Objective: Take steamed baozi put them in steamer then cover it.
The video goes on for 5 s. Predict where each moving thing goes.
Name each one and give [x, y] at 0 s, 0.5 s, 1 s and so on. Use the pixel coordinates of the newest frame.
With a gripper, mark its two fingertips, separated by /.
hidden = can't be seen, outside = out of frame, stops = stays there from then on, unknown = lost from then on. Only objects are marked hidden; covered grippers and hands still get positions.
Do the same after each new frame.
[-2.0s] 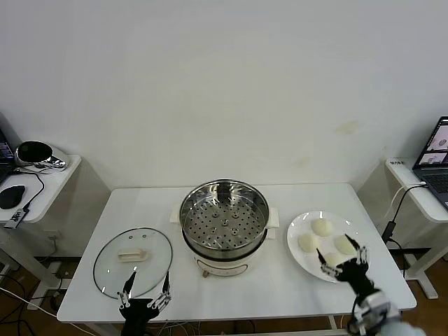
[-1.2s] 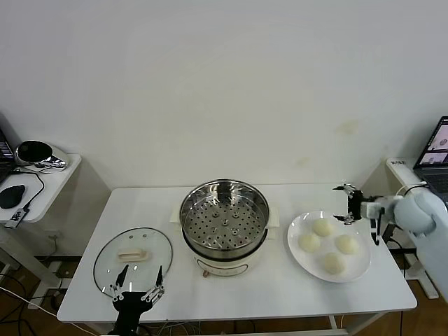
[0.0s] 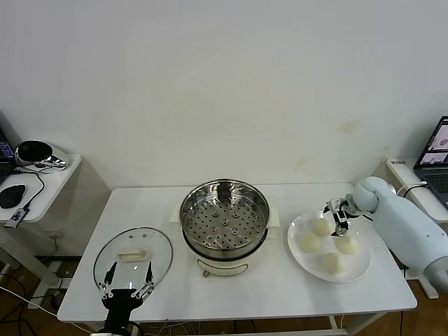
white baozi: [322, 227] [322, 227] [324, 220] [306, 187] [267, 177] [234, 188] [226, 199] [224, 202] stops
robot's left gripper: [115, 261]/[149, 261] [116, 263]/[150, 263] [117, 263]/[151, 263] [118, 262]/[152, 262] [115, 258]/[149, 257] [110, 257]/[144, 255] [108, 256]/[143, 254] [109, 255]/[143, 253] [112, 252]/[147, 251] [114, 251]/[149, 250] [112, 254]/[147, 253]
robot's right gripper: [325, 215]/[331, 237] [323, 221]/[327, 236] [326, 211]/[329, 224] [302, 169]/[308, 184] [246, 169]/[257, 183] [223, 193]/[237, 200] [218, 197]/[234, 202] [216, 186]/[239, 194] [267, 175]/[285, 198] [314, 209]/[324, 236] [324, 229]/[332, 254]

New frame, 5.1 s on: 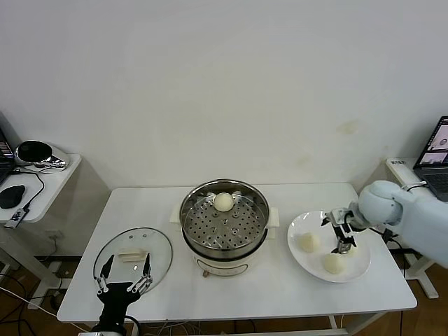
white baozi: [309, 242] [309, 242] [309, 242] [311, 239] [309, 219] [274, 189] [223, 203] [210, 216] [203, 219] stops
robot's left gripper: [112, 254]/[146, 253] [111, 256]/[146, 255] [110, 257]/[145, 255] [110, 256]/[145, 255] [111, 254]/[146, 253] [112, 251]/[147, 250] [109, 248]/[144, 246] [109, 247]/[144, 245] [110, 246]/[145, 245] [112, 245]/[147, 243] [114, 247]/[149, 246]
robot's right gripper: [323, 230]/[331, 256] [314, 232]/[321, 256] [309, 233]/[314, 255] [311, 235]/[315, 250] [311, 200]/[314, 217] [261, 179]/[263, 198] [222, 200]/[224, 219] [211, 210]/[212, 228] [206, 210]/[206, 230] [226, 191]/[229, 216] [297, 196]/[306, 223]

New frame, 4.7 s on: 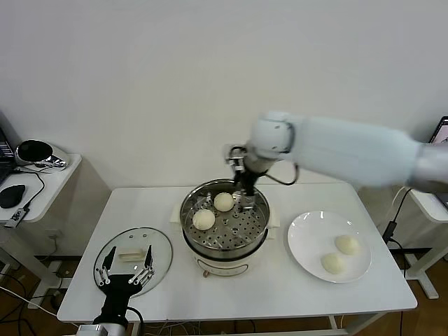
white baozi: [334, 262] [334, 262] [334, 262] [334, 262] [334, 261] [335, 260] [332, 238] [299, 204] [266, 201] [245, 218] [225, 236]
robot's left gripper: [114, 246]/[148, 245] [114, 250]/[149, 249] [111, 255]/[146, 254] [109, 256]/[144, 255] [108, 258]/[143, 256] [108, 258]/[143, 256] [109, 254]/[144, 252] [107, 251]/[142, 250] [102, 249]/[139, 246] stops
robot's right gripper: [251, 188]/[256, 214] [320, 208]/[330, 235] [340, 238]/[350, 265] [337, 250]/[347, 276] [328, 252]/[336, 275] [331, 255]/[337, 272] [332, 233]/[337, 248] [290, 184]/[297, 200] [241, 207]/[254, 220] [221, 226]/[237, 234] [216, 235]/[234, 241]

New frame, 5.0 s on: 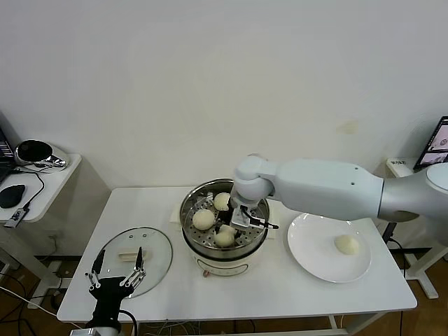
white baozi: [346, 244] [346, 244] [346, 244] [346, 244] [346, 244] [346, 244] [347, 243] [344, 230] [322, 198] [268, 188] [246, 204]
robot's left gripper: [102, 249]/[138, 246] [104, 248]/[140, 245] [108, 247]/[143, 246] [110, 249]/[145, 248] [107, 252]/[143, 251] [106, 252]/[141, 251] [105, 254]/[140, 252] [107, 252]/[142, 250] [111, 250]/[146, 249] [111, 249]/[146, 248] [108, 247]/[143, 245]
robot's right gripper: [216, 235]/[234, 241] [216, 222]/[243, 231] [270, 189]/[289, 211] [329, 204]/[339, 230] [354, 226]/[361, 251] [349, 231]/[354, 255] [347, 236]/[350, 255] [349, 225]/[351, 242] [316, 184]/[317, 202] [262, 181]/[263, 201] [248, 200]/[248, 219]

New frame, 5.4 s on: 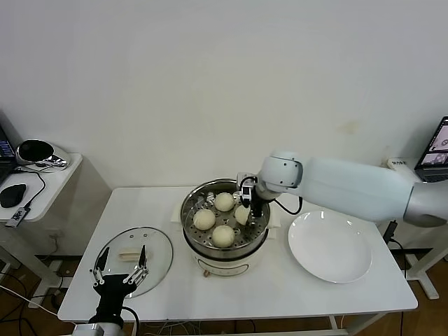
glass lid with cream handle: [133, 262] [133, 262] [133, 262] [133, 262] [133, 262] [133, 262] [133, 262] [133, 262] [133, 262] [132, 262] [122, 259]
robot's left gripper: [107, 246]/[142, 245] [106, 247]/[141, 245] [106, 247]/[141, 244] [102, 248]/[137, 245] [91, 253]/[127, 256] [102, 251]/[121, 267] [123, 250]/[129, 267] [128, 236]/[131, 253] [127, 227]/[130, 244] [129, 233]/[130, 240] [122, 233]/[122, 235]
robot's right gripper: [247, 208]/[247, 226] [247, 208]/[247, 227] [246, 197]/[245, 223] [250, 178]/[238, 203] [288, 172]/[264, 191] [375, 208]/[343, 211] [428, 234]/[389, 229] outside/[411, 241] outside/[415, 246] outside/[414, 248] outside/[408, 245]

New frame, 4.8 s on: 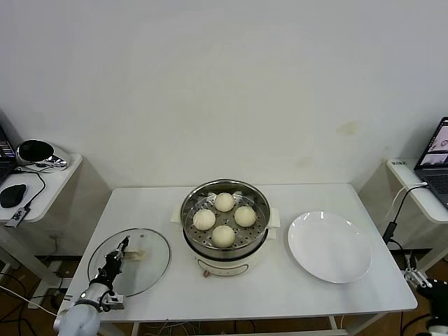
glass lid with cream handle: [130, 262] [111, 253] [119, 224] [166, 207] [206, 207] [224, 211] [225, 213] stops
robot's left gripper: [128, 236]/[128, 238] [106, 225]/[107, 226] [104, 190]/[106, 192] [161, 175]/[162, 177] [203, 175]/[204, 177] [223, 178]/[223, 180] [225, 182]/[225, 184] [224, 183]/[224, 185] [219, 180]/[221, 194] [205, 198]/[221, 220] [144, 233]/[179, 241]
robot's right gripper: outside/[411, 247] [443, 248]/[402, 243] [428, 247]/[388, 243] [411, 245]/[373, 243] [401, 244]/[364, 242] [397, 245]/[361, 243] [396, 246]/[360, 244] [395, 246]/[359, 245] [392, 246]/[356, 245] [385, 245]/[349, 245] [360, 247]/[327, 251]

